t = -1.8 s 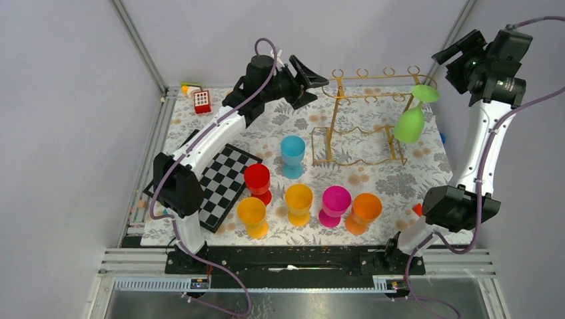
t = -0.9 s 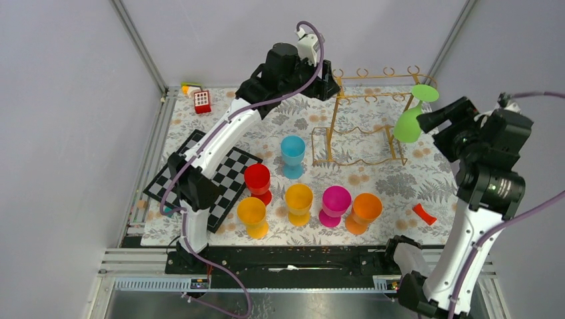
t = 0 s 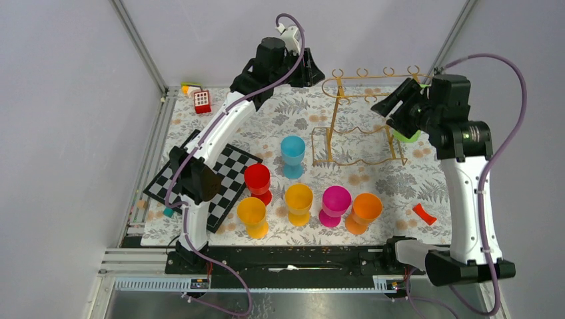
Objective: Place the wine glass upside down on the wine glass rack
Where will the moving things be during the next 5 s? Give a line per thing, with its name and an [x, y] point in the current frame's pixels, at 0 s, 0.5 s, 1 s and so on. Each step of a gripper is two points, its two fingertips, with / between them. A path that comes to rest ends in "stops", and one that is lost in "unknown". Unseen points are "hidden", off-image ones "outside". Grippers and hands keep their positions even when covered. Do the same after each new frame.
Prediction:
green wine glass: [413, 116] [413, 116] [413, 116] [415, 121] [416, 123] [415, 122] [415, 118] [410, 99] [406, 90] [402, 87] [398, 85]
robot's left gripper: [315, 76]/[324, 76] [320, 80]/[327, 80] [325, 83]/[328, 82] [329, 84]/[330, 83] [329, 84]/[330, 83] [329, 83]/[330, 83] [329, 85]/[330, 84] [327, 88]/[328, 87] [332, 98]/[333, 98] [337, 108]/[338, 108] [322, 117]/[336, 104]
robot's right gripper: [373, 107]/[387, 121] [372, 96]/[388, 108] [373, 94]/[388, 105] [373, 76]/[389, 85] [369, 84]/[388, 94] [364, 107]/[384, 118] [365, 93]/[383, 105] [360, 80]/[379, 91] [358, 82]/[375, 93] [353, 84]/[371, 95] [366, 75]/[390, 88]

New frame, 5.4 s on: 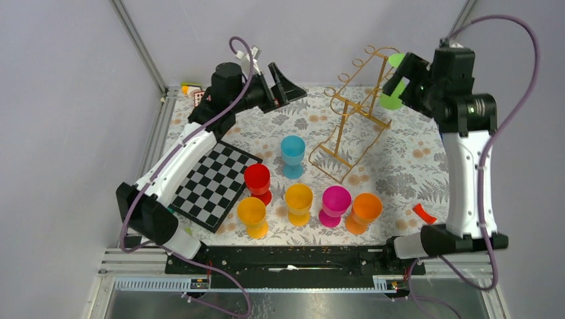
blue wine glass: [293, 156] [293, 156] [293, 156] [293, 156] [292, 156] [293, 155] [284, 143] [271, 113] [280, 104] [292, 99] [301, 97]
robot's left gripper: [291, 101]/[307, 93] [256, 121]/[279, 124] [261, 139]/[281, 140] [273, 149]/[288, 149] [280, 151]/[286, 151] [280, 151]/[281, 151] [271, 140]/[272, 140] [254, 109]/[255, 109] [262, 101]/[263, 101] [271, 87]/[271, 87] [280, 94]/[280, 94]
robot's right gripper: [386, 87]/[413, 101] [400, 137]/[425, 155] [391, 153]/[412, 171] [384, 152]/[406, 168] [383, 156]/[406, 171] [381, 158]/[404, 171] [378, 155]/[399, 170] [385, 128]/[406, 145] [387, 113]/[408, 128] [359, 103]/[379, 113] [337, 94]/[356, 100]

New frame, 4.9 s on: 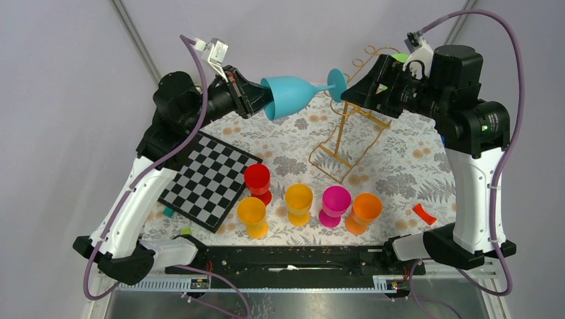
blue wine glass: [300, 95] [304, 102] [307, 103] [313, 111] [324, 118] [326, 122] [322, 125] [305, 125] [296, 133] [302, 139] [295, 146]
robot's left gripper: [278, 91]/[278, 91] [283, 98]/[283, 98] [281, 100]/[286, 101] [275, 111]/[286, 116] [260, 121]/[273, 128] [255, 122]/[273, 125] [245, 122]/[267, 123] [234, 126]/[259, 123] [250, 125]/[269, 115] [275, 124]/[284, 107] [282, 130]/[289, 118]
robot's right gripper: [342, 95]/[362, 102] [336, 93]/[343, 95] [340, 103]/[340, 103] [347, 111]/[347, 111] [357, 123]/[357, 123] [370, 123]/[370, 123] [356, 104]/[356, 104] [331, 96]/[331, 96] [311, 109]/[311, 109] [307, 123]/[307, 123] [295, 138]/[295, 138]

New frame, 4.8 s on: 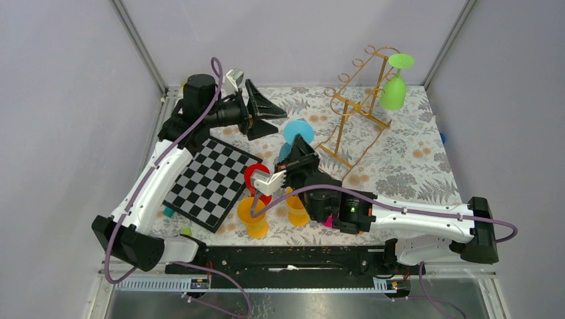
blue wine glass: [295, 145] [296, 148] [295, 150] [284, 145] [266, 138] [248, 133] [252, 133] [268, 132] [275, 128] [280, 123] [285, 118]
robot's left gripper: [279, 128]/[286, 113] [296, 137]/[300, 131] [301, 133]/[301, 133] [299, 131]/[299, 130] [278, 123]/[278, 123] [257, 121]/[257, 121] [259, 124]/[259, 124] [275, 124]/[275, 124] [277, 119]/[277, 119] [276, 116]/[276, 116] [283, 105]/[283, 105]
robot's right gripper: [297, 136]/[297, 136] [297, 139]/[297, 139] [298, 142]/[298, 141] [296, 154]/[299, 133] [289, 166]/[296, 139] [286, 169]/[300, 138] [285, 165]/[301, 140] [294, 169]/[306, 161] [286, 145]/[295, 147] [276, 122]/[281, 125] [284, 112]/[284, 112]

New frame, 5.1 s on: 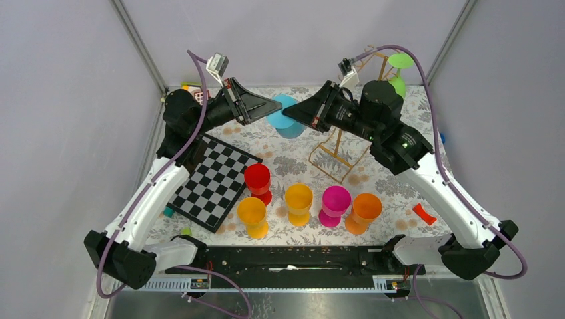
blue wine glass: [286, 117] [284, 126] [288, 124] [304, 108] [337, 106] [375, 108] [400, 111] [399, 116] [398, 122] [398, 121] [399, 112]
robot's left gripper: [282, 104]/[282, 104] [281, 101]/[282, 97] [266, 92]/[274, 86] [244, 101]/[263, 99] [239, 119]/[260, 115] [240, 127]/[262, 123] [242, 137]/[264, 135] [241, 142]/[263, 141] [244, 145]/[266, 144] stops
robot's right gripper: [284, 112]/[284, 112] [279, 117]/[279, 117] [284, 118]/[284, 118] [297, 98]/[297, 98] [316, 92]/[316, 92] [374, 93]/[374, 93] [406, 114]/[406, 114] [399, 121]/[399, 121] [395, 109]/[395, 109] [404, 98]/[404, 98] [404, 90]/[404, 90]

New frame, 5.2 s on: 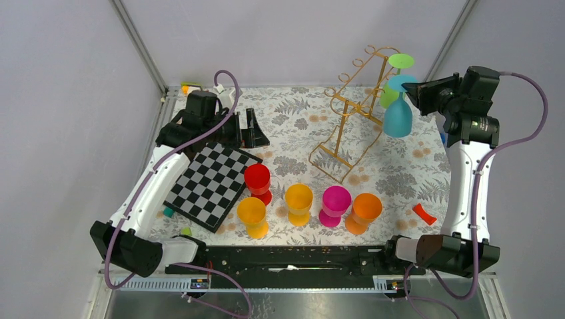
blue wine glass: [399, 109] [398, 103] [396, 100] [394, 99] [393, 98] [391, 98] [389, 97] [391, 99] [392, 102] [392, 104] [385, 99]
robot's right gripper: [405, 86]/[405, 86] [405, 79]/[405, 79] [404, 77]/[404, 77] [402, 76]/[402, 76] [402, 74]/[402, 74] [401, 73]/[401, 73] [399, 75]/[399, 75] [397, 75]/[397, 75] [397, 71]/[397, 78] [398, 70]/[398, 84] [400, 74]/[401, 94]

